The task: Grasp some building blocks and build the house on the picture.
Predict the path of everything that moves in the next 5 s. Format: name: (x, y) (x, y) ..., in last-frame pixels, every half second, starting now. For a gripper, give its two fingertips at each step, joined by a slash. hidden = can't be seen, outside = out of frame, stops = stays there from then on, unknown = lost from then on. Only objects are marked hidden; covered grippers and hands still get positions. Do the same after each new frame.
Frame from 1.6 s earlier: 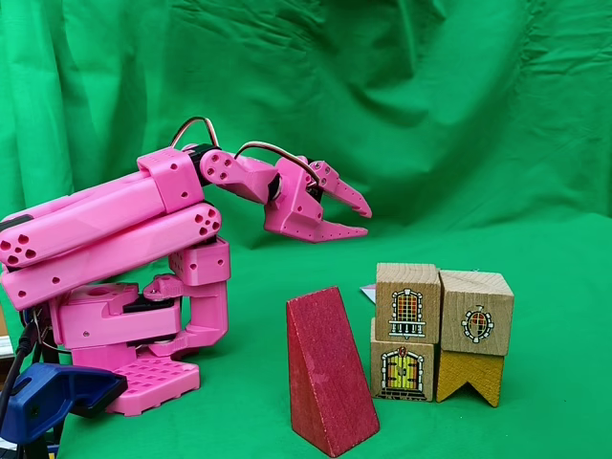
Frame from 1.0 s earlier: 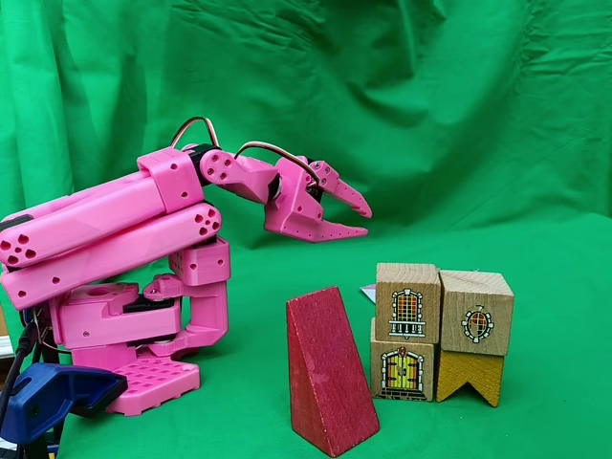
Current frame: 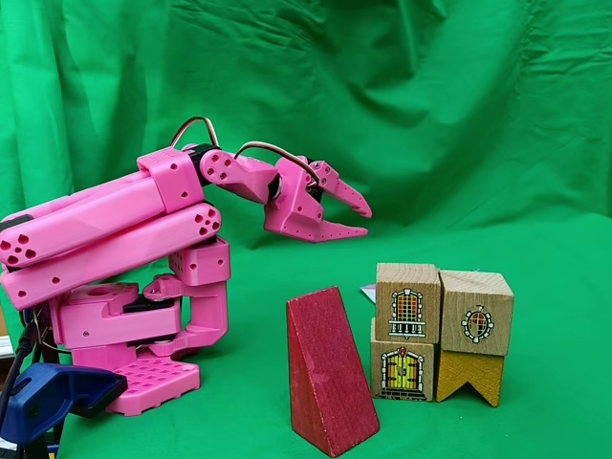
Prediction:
pink robot gripper: (367, 232)/(370, 216) (369, 208)/(371, 192) (371, 184)/(373, 167) (414, 144)/(417, 127) (477, 113)/(478, 99) (525, 115)/(526, 108) (536, 156)/(534, 150) (516, 193)/(514, 186) (508, 218)/(506, 210) (483, 235)/(481, 227) (477, 251)/(475, 242)

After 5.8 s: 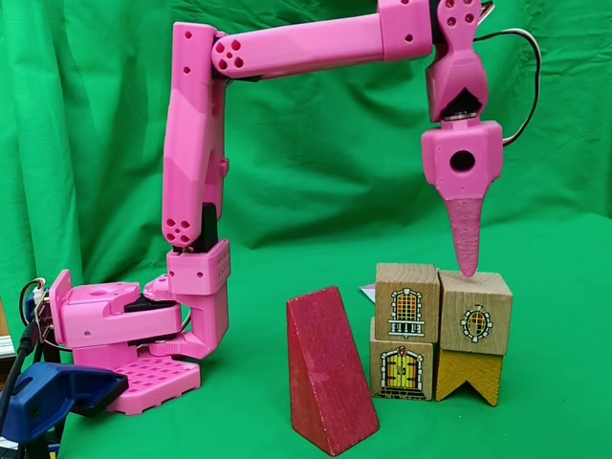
pink robot gripper: (469, 276)/(467, 266) (476, 273)/(473, 262) (485, 267)/(481, 256) (494, 267)/(481, 248) (498, 269)/(472, 238) (493, 297)/(468, 255) (488, 316)/(466, 273) (482, 330)/(463, 292) (480, 336)/(463, 306) (480, 336)/(463, 307) (481, 328)/(463, 300)

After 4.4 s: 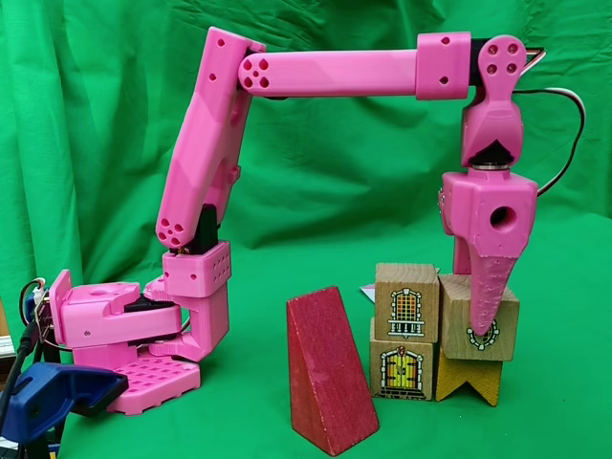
wooden cube with oval window: (479, 317) (479, 317) (483, 281) (486, 246) (490, 210) (460, 188) (430, 186) (428, 199) (416, 213) (407, 224) (402, 229)
pink robot gripper: (480, 336)/(463, 307) (480, 336)/(463, 307) (485, 297)/(464, 272) (489, 259)/(466, 237) (494, 221)/(468, 202) (463, 196)/(439, 181) (432, 194)/(411, 179) (430, 207)/(410, 191) (417, 223)/(401, 205) (407, 234)/(393, 216) (402, 239)/(389, 221)

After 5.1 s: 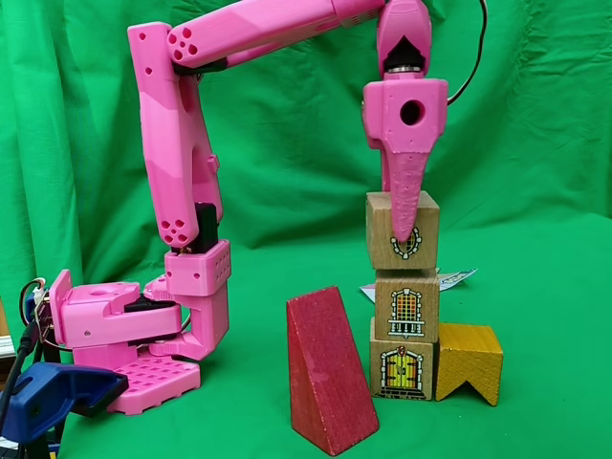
wooden cube with oval window: (402, 230) (402, 243) stops
pink robot gripper: (402, 240)/(388, 222) (402, 246)/(387, 222) (402, 226)/(389, 205) (397, 205)/(391, 187) (379, 197)/(392, 180) (321, 245)/(365, 219) (277, 289)/(331, 256) (272, 320)/(324, 281) (283, 336)/(330, 296) (292, 336)/(332, 296) (295, 357)/(335, 315)

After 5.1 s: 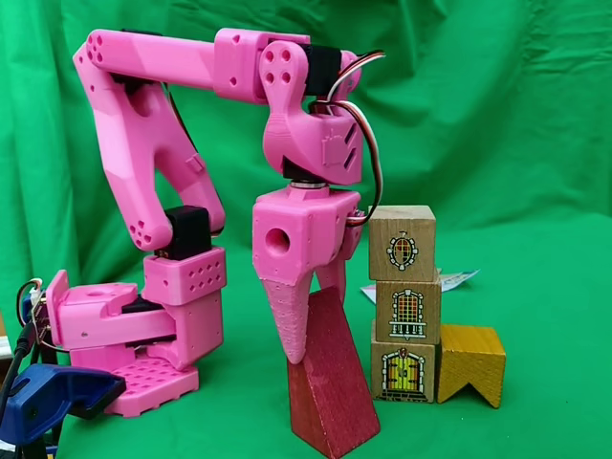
red wedge block: (328, 374) (328, 374) (328, 374) (328, 374) (328, 374) (328, 374) (328, 374) (328, 374) (329, 373) (337, 368) (356, 336)
pink robot gripper: (295, 362)/(336, 320) (281, 360)/(324, 317) (284, 355)/(348, 318) (284, 355)/(350, 319) (283, 354)/(353, 321) (282, 354)/(353, 322) (282, 354)/(353, 322) (282, 354)/(353, 322) (283, 352)/(352, 321) (286, 346)/(350, 316) (296, 315)/(362, 284)

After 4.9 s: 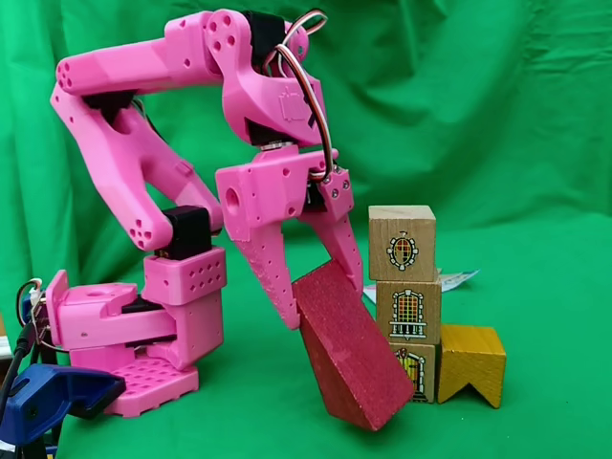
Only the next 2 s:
red wedge block: (350, 349) (381, 282) (454, 215) (555, 189) (579, 215)
pink robot gripper: (294, 328)/(358, 297) (308, 263)/(380, 228) (365, 196)/(438, 155) (481, 170)/(525, 131) (523, 194)/(541, 160)

